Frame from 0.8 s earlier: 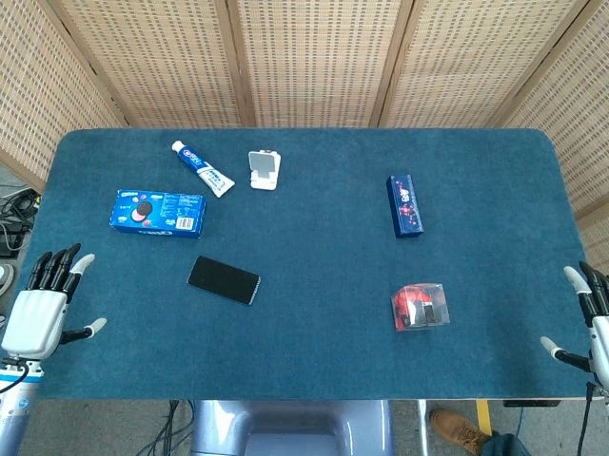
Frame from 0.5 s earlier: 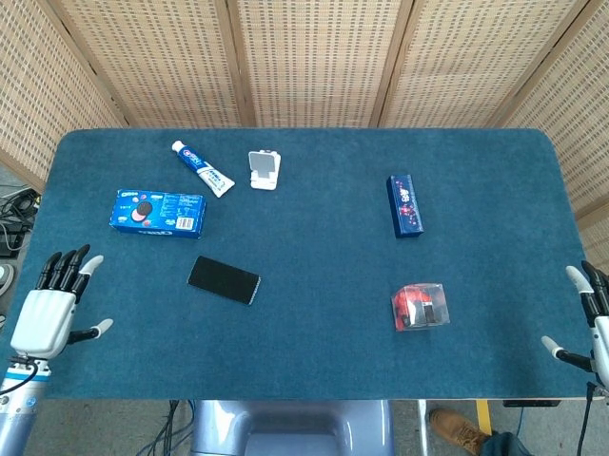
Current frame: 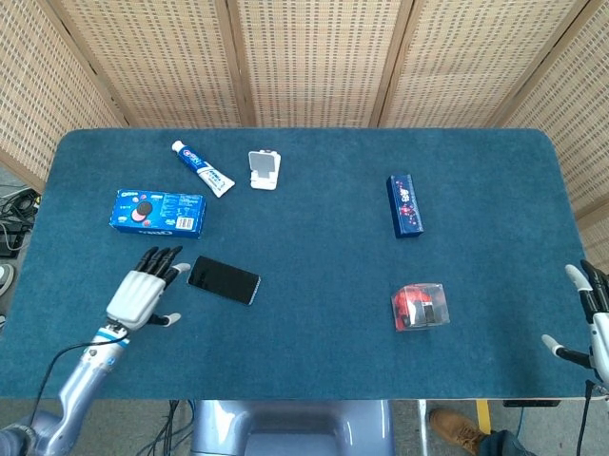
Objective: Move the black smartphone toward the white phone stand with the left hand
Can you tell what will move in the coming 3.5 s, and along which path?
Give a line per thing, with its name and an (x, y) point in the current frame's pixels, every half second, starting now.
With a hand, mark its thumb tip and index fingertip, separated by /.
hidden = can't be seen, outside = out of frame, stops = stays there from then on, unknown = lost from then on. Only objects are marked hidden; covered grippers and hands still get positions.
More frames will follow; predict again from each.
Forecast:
black smartphone with light blue back: (224, 280) (224, 280) (224, 280) (224, 280) (226, 276) (228, 265) (234, 252) (246, 241)
left robot hand: (179, 316)/(188, 267) (207, 302)/(217, 265) (211, 299)/(221, 265) (215, 295)/(225, 264) (217, 289)/(226, 263) (219, 274)/(229, 257) (231, 256)/(244, 237) (242, 239)/(257, 211)

